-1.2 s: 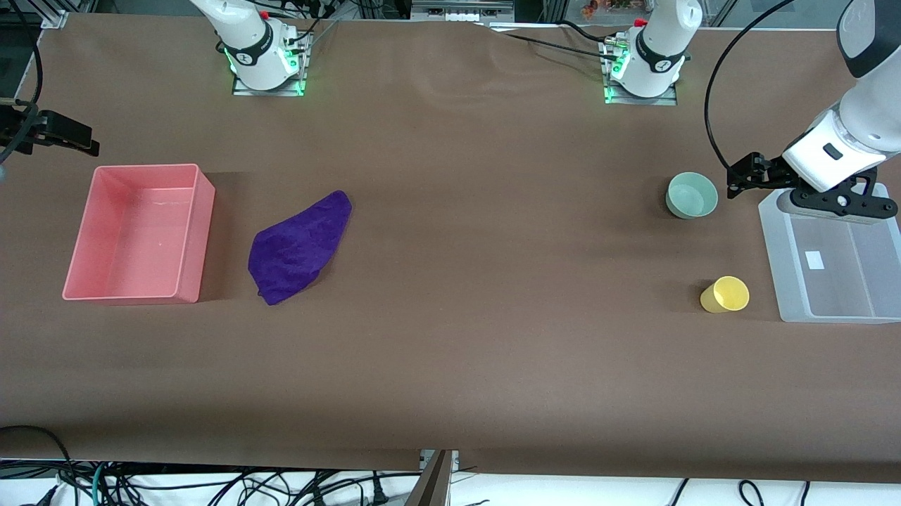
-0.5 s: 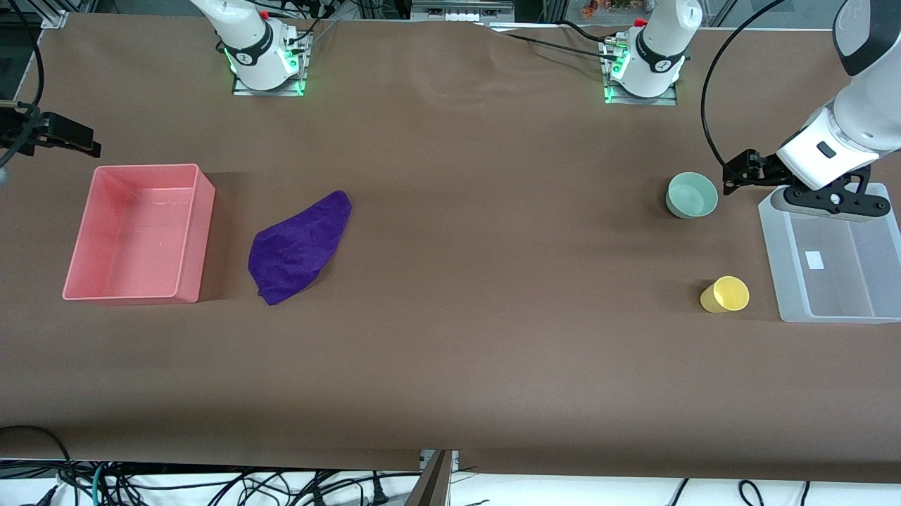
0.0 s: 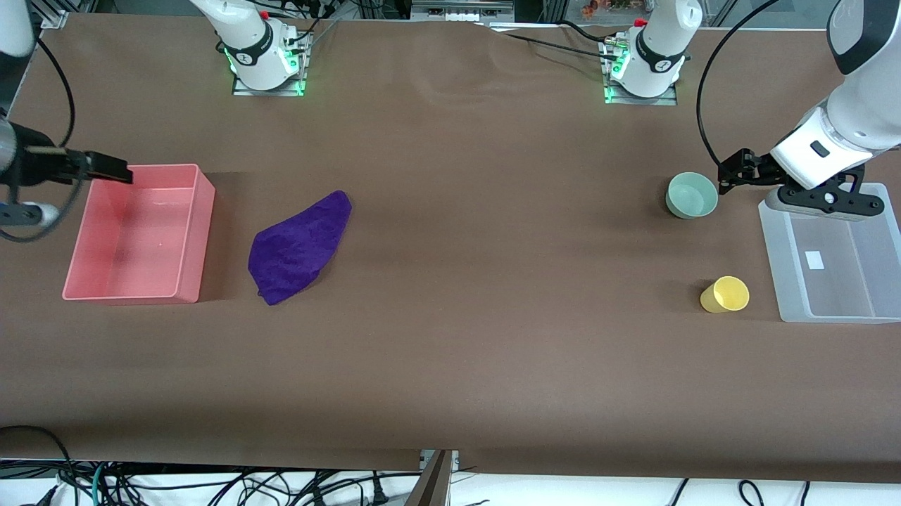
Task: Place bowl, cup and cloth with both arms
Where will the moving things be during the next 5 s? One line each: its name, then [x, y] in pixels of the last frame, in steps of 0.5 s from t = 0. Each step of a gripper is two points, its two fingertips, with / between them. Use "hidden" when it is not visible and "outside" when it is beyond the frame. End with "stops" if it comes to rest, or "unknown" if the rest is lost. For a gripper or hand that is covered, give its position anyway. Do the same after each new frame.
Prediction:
purple cloth: [298, 247] [298, 247] [298, 247] [298, 247] [298, 247] [298, 248] [297, 250] [296, 251] [252, 246] [169, 223] [138, 215]
green bowl: [691, 195] [691, 195] [691, 195] [691, 195] [691, 195] [702, 196] [729, 196] [756, 197] [812, 216] [830, 240] [824, 249]
robot's left gripper: [723, 189]/[777, 197] [722, 184]/[776, 192] [729, 179]/[779, 189] [723, 209]/[763, 225] [704, 199]/[734, 223] [691, 197]/[712, 217] [701, 207]/[703, 209] [756, 212]/[757, 212] [859, 231]/[860, 232] [848, 252]/[848, 253] [848, 256]/[871, 271]
robot's right gripper: [75, 179]/[130, 179] [144, 212]/[193, 209] [215, 234]/[257, 234] [247, 235]/[285, 236] [275, 237]/[311, 240] [282, 246]/[317, 249] [290, 254]/[310, 256] [294, 259]/[296, 259] [251, 254]/[254, 254] [132, 221]/[135, 221] [116, 221]/[119, 220]

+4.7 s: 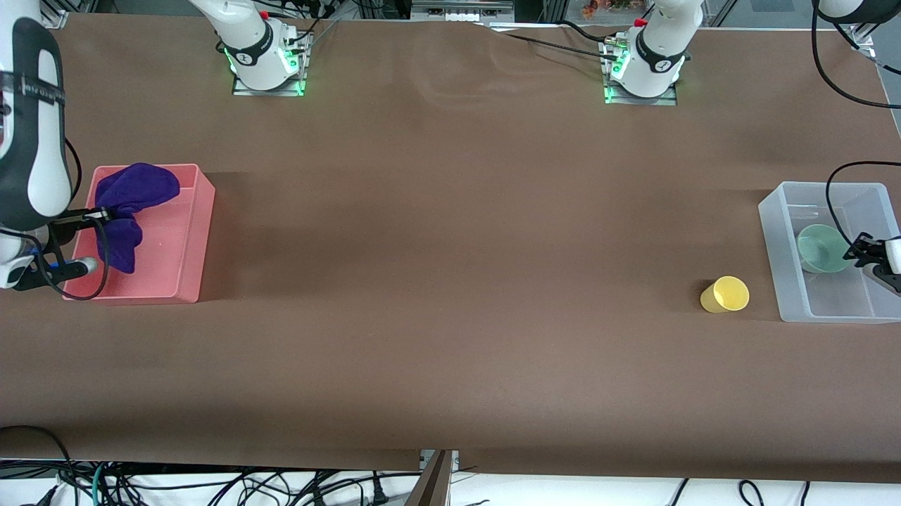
purple cloth: [131, 209] [145, 220] [153, 232] [153, 242] stops
yellow cup: [725, 295] [725, 295] [725, 295] [725, 295] [727, 294] [783, 264] [839, 249] [845, 251] [835, 254] stops
robot's left gripper: [847, 255]/[856, 261] [840, 255]/[873, 279] [762, 281]/[801, 297] [733, 297]/[764, 309] [736, 298]/[743, 301] [788, 270]/[789, 271] [885, 251]/[887, 252] [861, 262]/[862, 263] [860, 260]/[887, 275] [799, 244]/[846, 266] [725, 234]/[779, 251]
robot's right gripper: [109, 216]/[112, 215] [122, 221]/[125, 221] [101, 229]/[126, 223] [62, 182]/[108, 169] [52, 167]/[110, 161] [16, 155]/[82, 151] [29, 160]/[93, 157] stops

